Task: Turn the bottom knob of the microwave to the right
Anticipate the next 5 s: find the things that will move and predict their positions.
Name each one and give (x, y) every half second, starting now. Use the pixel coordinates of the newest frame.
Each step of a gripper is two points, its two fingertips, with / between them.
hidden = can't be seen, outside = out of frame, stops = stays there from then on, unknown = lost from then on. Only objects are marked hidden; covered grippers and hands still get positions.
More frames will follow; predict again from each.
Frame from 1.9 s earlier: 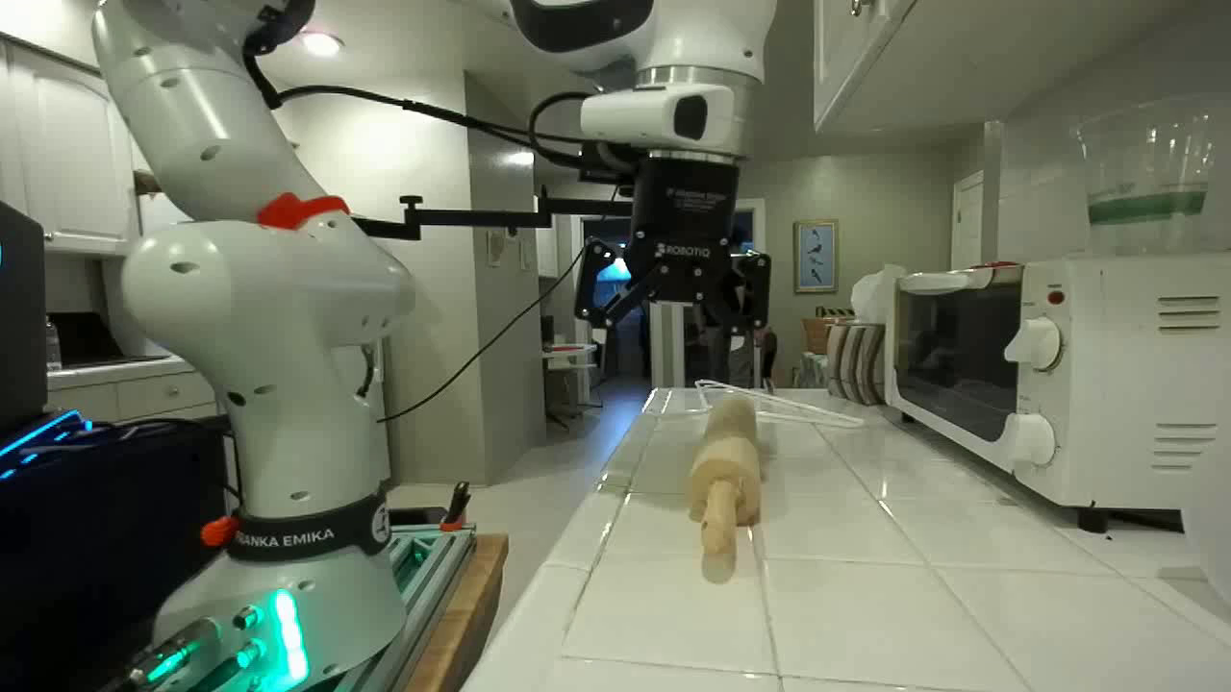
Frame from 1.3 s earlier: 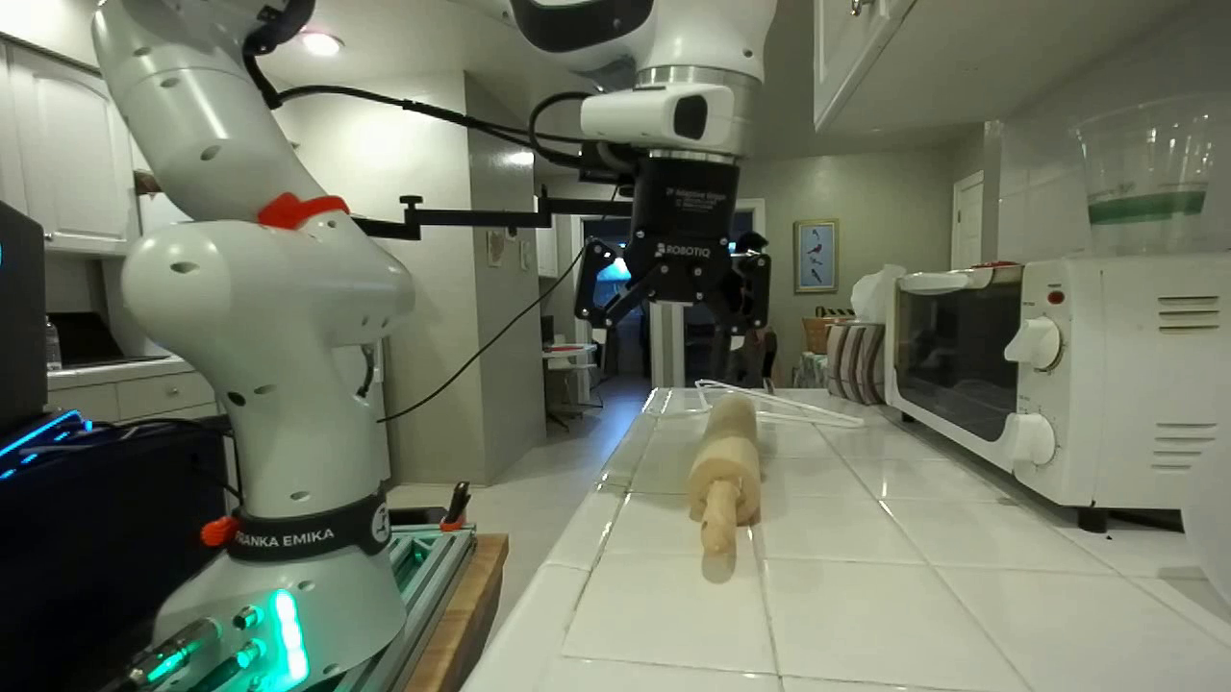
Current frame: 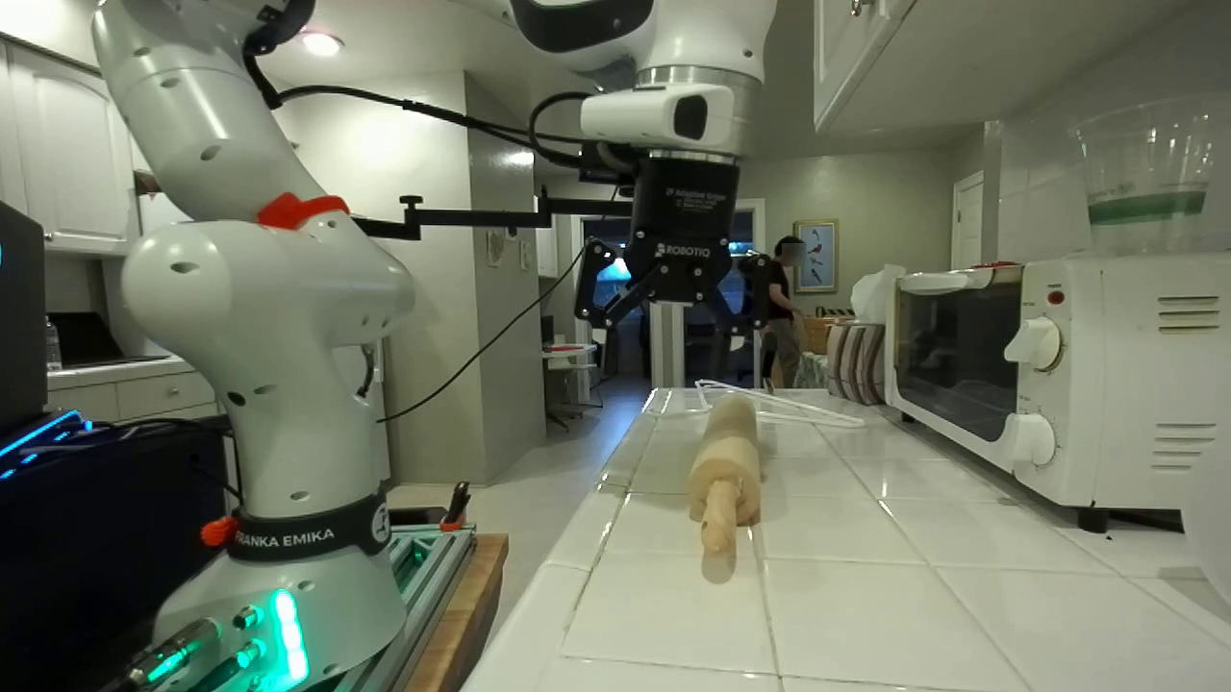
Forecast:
gripper: (611, 374)/(712, 378) (617, 375)/(719, 378) (738, 376)/(831, 368) (886, 371)/(937, 357) (892, 369)/(941, 355) (912, 346)/(939, 345) (967, 319)/(966, 336) (1008, 352)/(989, 355) (1016, 394)/(984, 383) (1024, 405)/(985, 390) (1050, 413)/(1008, 398)

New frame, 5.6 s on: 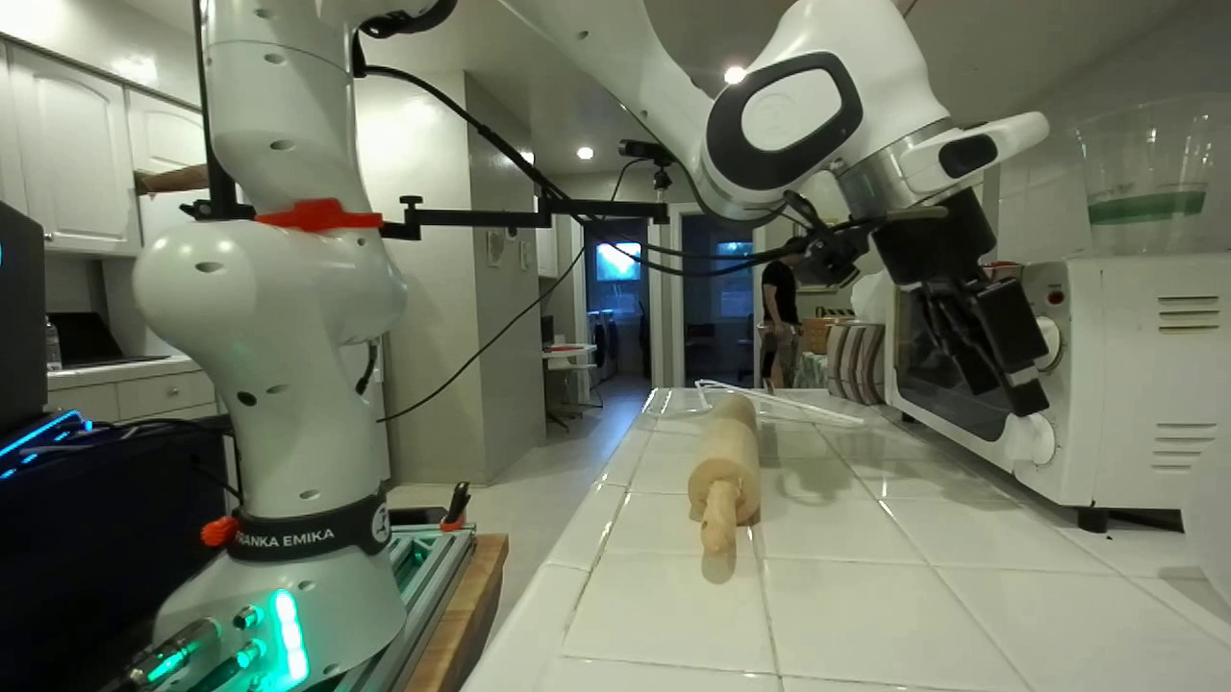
gripper: (1033, 410)/(987, 392) (1022, 426)/(984, 408) (1038, 434)/(1007, 419) (1036, 433)/(1014, 423) (1028, 435)/(1015, 429) (1024, 435)/(1016, 431) (1022, 438)/(1016, 432) (1022, 441)/(1015, 433) (1018, 444)/(1012, 434) (1011, 446)/(1007, 434) (1007, 448)/(1003, 436)

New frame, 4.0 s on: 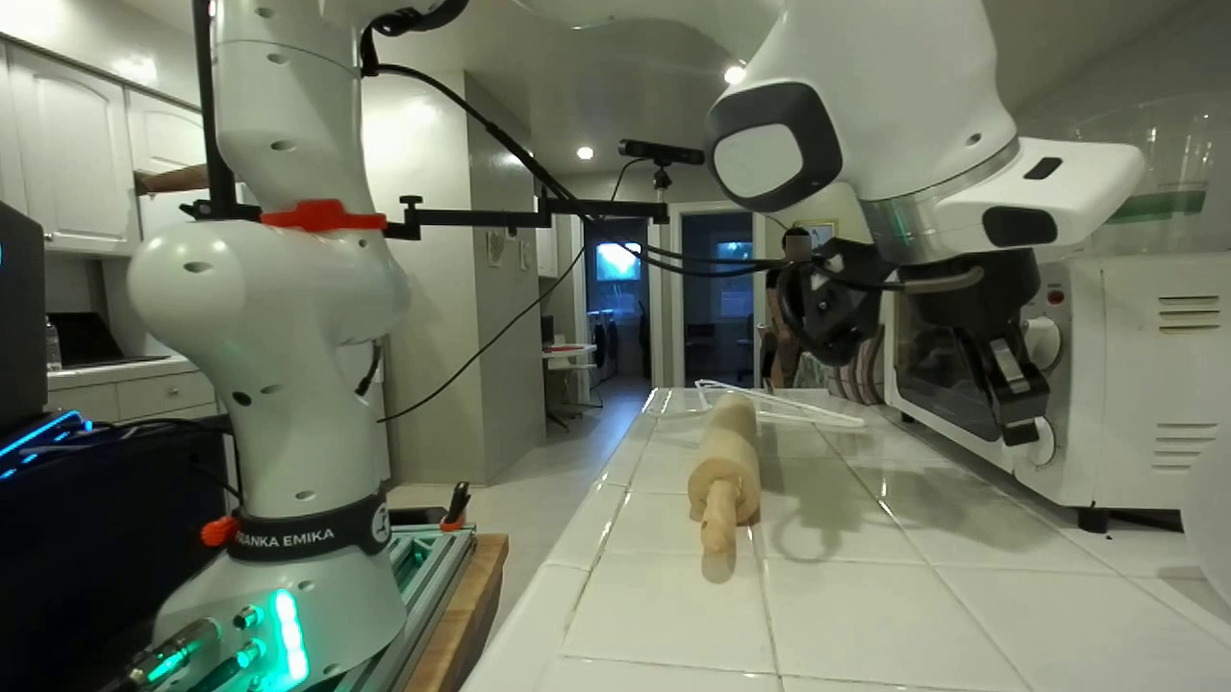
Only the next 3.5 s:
gripper: (1018, 444)/(1012, 434) (1011, 446)/(1007, 434) (1007, 448)/(1003, 436) (1014, 474)/(1001, 438) (994, 520)/(962, 450) (967, 451)/(927, 408) (848, 313)/(839, 311) (829, 204)/(815, 229)

